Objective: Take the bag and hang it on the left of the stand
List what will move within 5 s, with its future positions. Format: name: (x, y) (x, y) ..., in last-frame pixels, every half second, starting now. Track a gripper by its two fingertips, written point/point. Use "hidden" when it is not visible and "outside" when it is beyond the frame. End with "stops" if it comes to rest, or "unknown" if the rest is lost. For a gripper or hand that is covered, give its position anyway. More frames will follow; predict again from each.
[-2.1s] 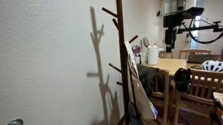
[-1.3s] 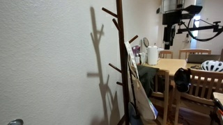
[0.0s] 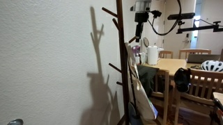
white canvas tote bag: (142, 93) (142, 93) (142, 93) (142, 93) (142, 93) (141, 93) (141, 92) (144, 95) (150, 94) (156, 92) (161, 90)
small blue bag with black strap: (133, 110) (133, 110) (133, 110) (133, 110) (133, 110) (133, 109) (134, 109) (134, 110) (136, 110) (140, 105) (144, 99)
gripper: (139, 39)/(137, 42) (133, 40)/(129, 42) (132, 46)/(125, 47) (134, 47)/(126, 48) (134, 48)/(127, 50) (131, 50)/(127, 52) (129, 51)/(127, 52) (130, 50)/(129, 51) (135, 44)/(134, 44) (141, 38)/(141, 39) (146, 35)/(145, 35)

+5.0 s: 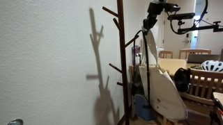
white canvas tote bag: (161, 90) (163, 88) (170, 89) (176, 89) (177, 82) (183, 72) (169, 71) (155, 71) (138, 69) (131, 78) (124, 81)
small blue bag with black strap: (144, 99) (146, 100) (154, 102) (158, 103) (152, 101) hidden hidden hidden hidden hidden hidden
gripper: (146, 35)/(145, 35) (151, 28)/(150, 28) (157, 24)/(156, 24) (158, 28)/(158, 28) (171, 4)/(170, 5) outside outside (141, 7)/(140, 7) (136, 9)/(135, 9) (122, 19)/(121, 19) (119, 20)/(118, 20)

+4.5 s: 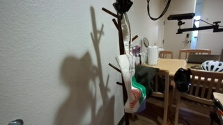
white canvas tote bag: (131, 78) (124, 81) (118, 84) (116, 86) (114, 86) (110, 82) (110, 79) (113, 79) (117, 79) (120, 80) (121, 82)
gripper: (122, 19)/(121, 19) (118, 21)/(117, 21) (111, 29)/(110, 29) (111, 30)/(110, 30) (106, 27)/(105, 28) (102, 23)/(102, 24) (104, 19)/(104, 20) (109, 27)/(108, 27) (109, 35)/(109, 35) (110, 33)/(106, 34) (112, 29)/(107, 33)

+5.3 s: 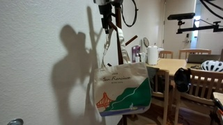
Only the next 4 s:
gripper: (111, 29)/(108, 34) (107, 29)/(106, 34) (105, 28)/(107, 33) (100, 27)/(102, 33) (109, 31)/(109, 36) (113, 41)/(107, 46) (117, 44)/(108, 48) (124, 42)/(112, 44) (141, 41)/(129, 44)

